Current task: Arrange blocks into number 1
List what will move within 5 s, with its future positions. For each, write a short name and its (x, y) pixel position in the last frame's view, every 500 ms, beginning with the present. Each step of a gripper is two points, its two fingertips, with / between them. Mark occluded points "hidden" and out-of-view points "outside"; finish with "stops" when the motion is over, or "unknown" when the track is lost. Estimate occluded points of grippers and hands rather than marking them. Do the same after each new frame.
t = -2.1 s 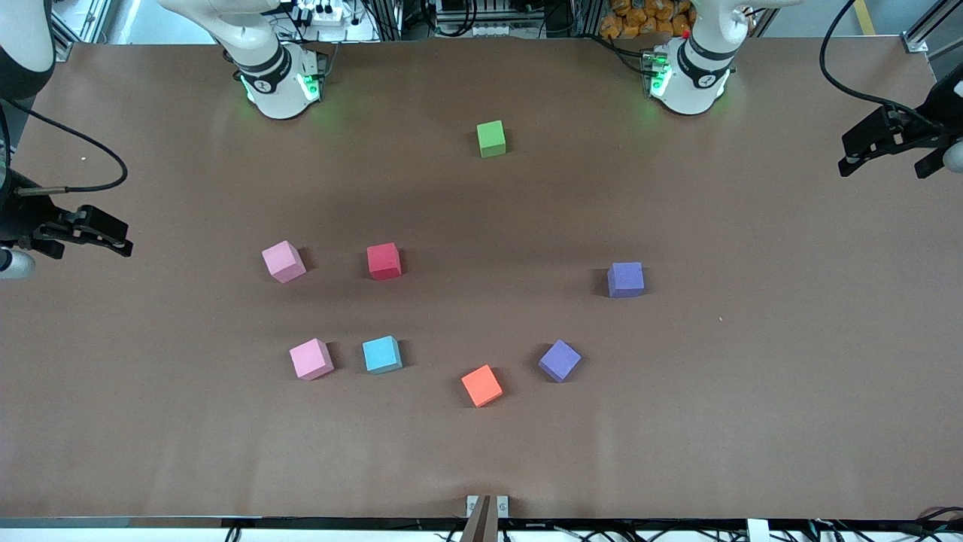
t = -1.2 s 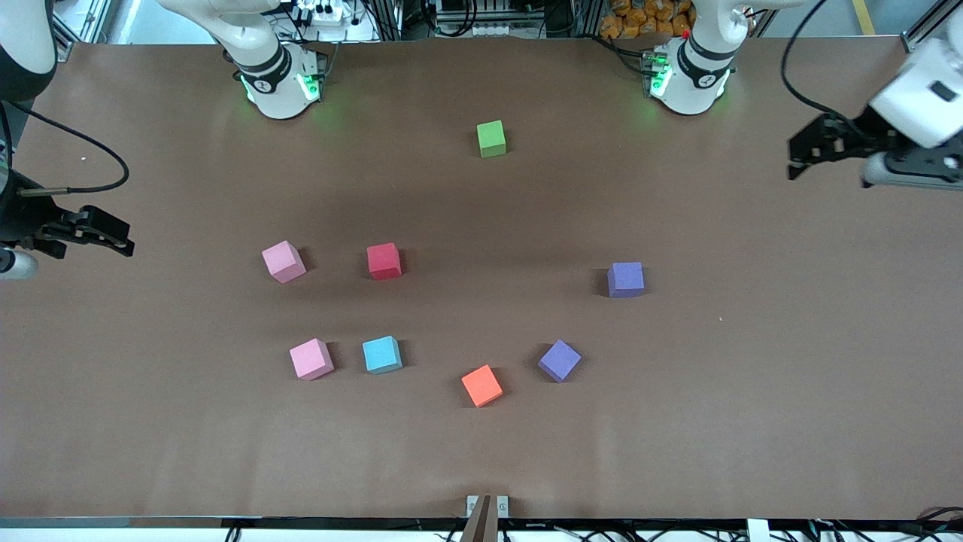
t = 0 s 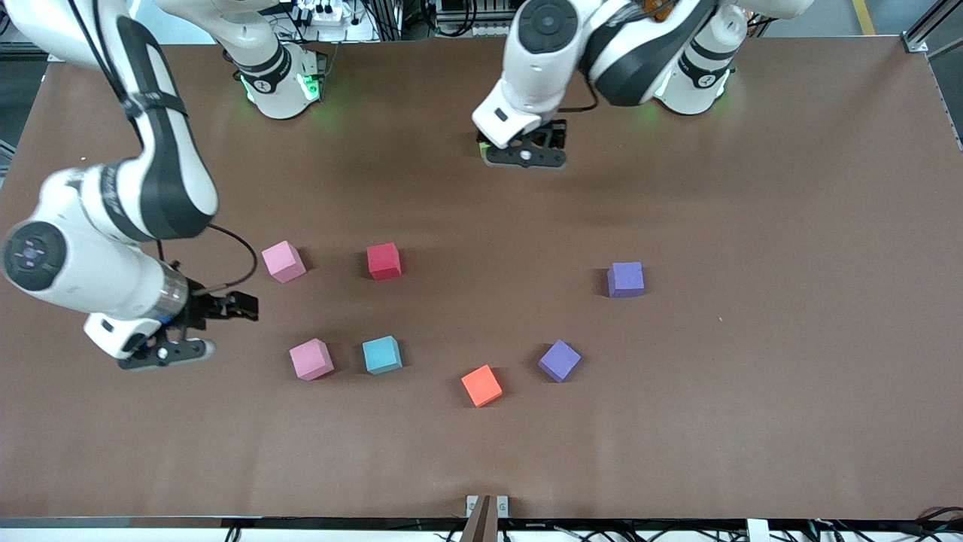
pink block: (311, 358) (311, 358) (311, 358) (311, 358) (312, 358) (313, 359) (313, 361) (313, 364) (310, 369) (308, 349) (401, 277)
robot's left gripper: (493, 149)/(539, 152) (467, 139)/(507, 142) (473, 144)/(510, 142) (472, 145)/(507, 138) (471, 143)/(506, 136) (475, 134)/(498, 131) (476, 135)/(497, 135) (476, 139)/(499, 139) (465, 146)/(502, 146) (480, 185)/(521, 179) (572, 251)/(615, 241)
robot's right gripper: (207, 326)/(255, 317) (260, 363)/(302, 349) (273, 363)/(314, 346) (287, 364)/(326, 347) (292, 365)/(330, 348) (291, 366)/(327, 351) (299, 363)/(323, 353) (300, 365)/(324, 357) (297, 369)/(322, 362) (295, 346)/(321, 342) (385, 276)/(411, 276)

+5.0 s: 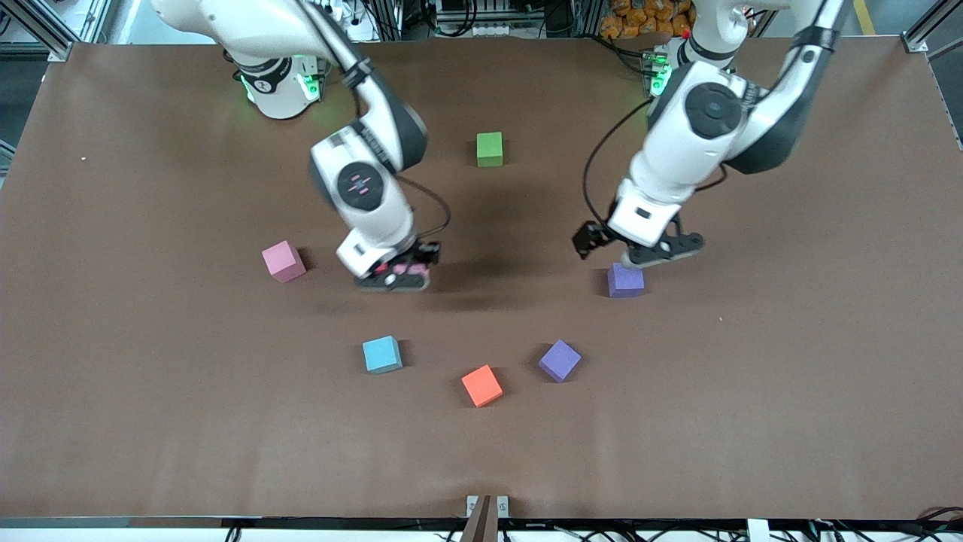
pink block: (409, 271) (477, 208) (491, 183) (489, 176) stops
purple block: (626, 279) (626, 279) (626, 279) (626, 279) (626, 279) (626, 281) (617, 279) (600, 275) (579, 265) (532, 231) (503, 213)
robot's left gripper: (581, 256)/(624, 245) (660, 288)/(705, 279) (668, 303)/(714, 296) (642, 299)/(686, 295) (619, 290)/(661, 288) (611, 285)/(652, 283) (608, 279)/(648, 278) (611, 279)/(636, 279) (565, 262)/(591, 263) (514, 228)/(538, 228) (486, 207)/(508, 207)
robot's right gripper: (396, 268)/(422, 267) (466, 200)/(490, 200) (480, 178)/(502, 178) (477, 173)/(499, 172) (478, 170)/(503, 169) (474, 176)/(512, 176) (409, 220)/(450, 218) (356, 264)/(397, 255) (363, 270)/(403, 261) stops

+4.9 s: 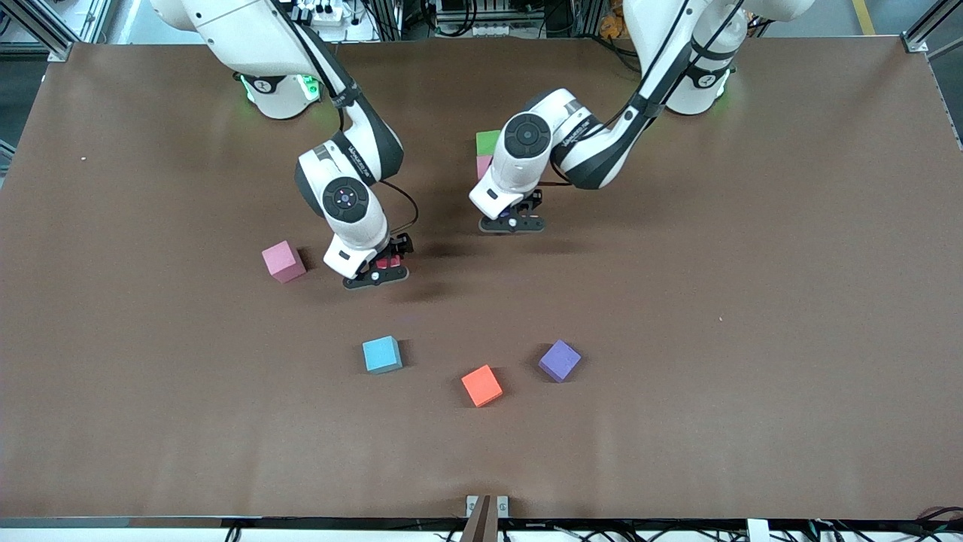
purple block: (506, 215) (496, 209) (492, 204) (491, 201) (491, 200) (491, 199) hidden hidden hidden hidden (489, 196)
red block: (384, 260) (384, 260) (385, 265) (381, 269) (408, 263) (442, 255) (471, 241) (495, 227) stops
robot's left gripper: (490, 211)/(513, 211) (481, 204)/(503, 203) (479, 201)/(501, 200) (476, 198)/(504, 197) (483, 214)/(523, 209) (559, 276)/(604, 272) (571, 327)/(616, 335) (556, 343)/(597, 361) (548, 355)/(587, 375) (541, 353)/(579, 373) (540, 354)/(572, 371)
robot's right gripper: (362, 263)/(399, 255) (368, 265)/(399, 259) (373, 266)/(397, 262) (369, 270)/(394, 267) (375, 267)/(400, 264) (421, 257)/(446, 253) (466, 243)/(490, 239) (482, 226)/(505, 222) (479, 221)/(503, 217) (462, 229)/(501, 226) (399, 249)/(442, 247)

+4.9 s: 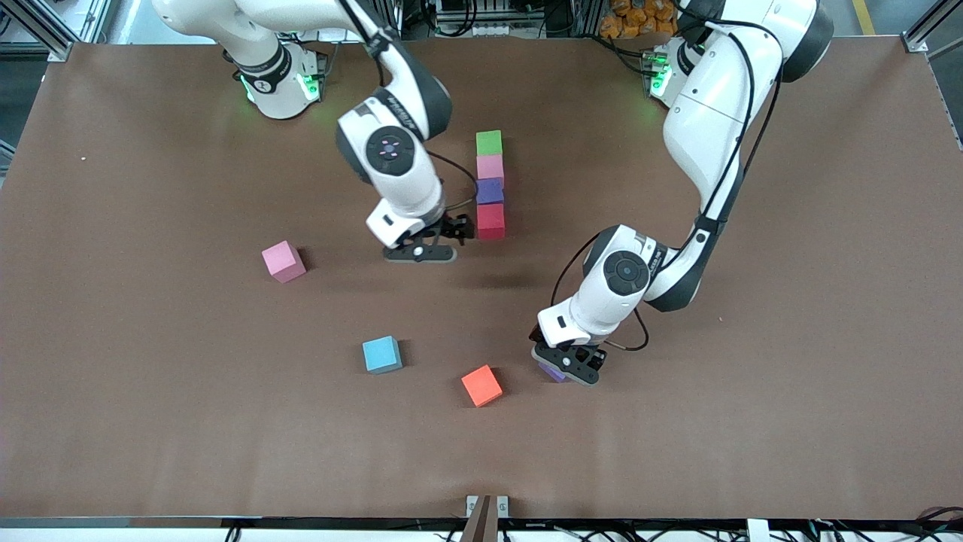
robot's left gripper: (539, 352)/(575, 371) (544, 360)/(567, 371) (541, 350)/(566, 356) (526, 334)/(552, 335) (500, 304)/(524, 304) (488, 280)/(510, 275) (486, 268)/(509, 263) (482, 262)/(505, 258) stops
robot's right gripper: (420, 241)/(461, 240) (356, 278)/(399, 273) (300, 303)/(345, 297) (236, 276)/(287, 273) (161, 262)/(218, 258) (100, 248)/(159, 247) (85, 244)/(145, 242) (97, 248)/(154, 246) stops

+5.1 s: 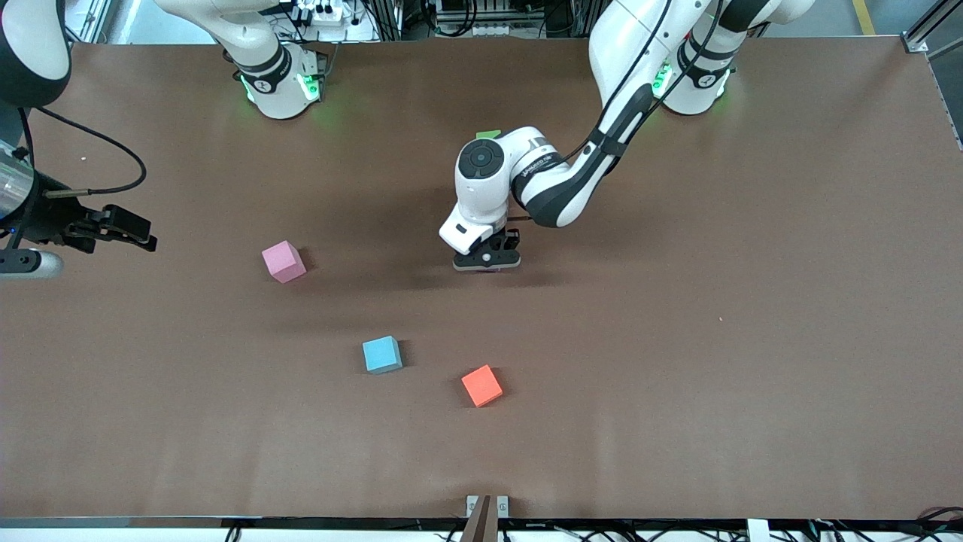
robot's left gripper: (473, 259)/(496, 257) (473, 257)/(496, 256) (477, 251)/(499, 250) (479, 250)/(501, 248) (474, 251)/(502, 248) (463, 253)/(503, 249) (500, 272)/(546, 264) (626, 281)/(679, 271) (757, 244)/(815, 237) (819, 199)/(883, 196) (826, 188)/(893, 185)

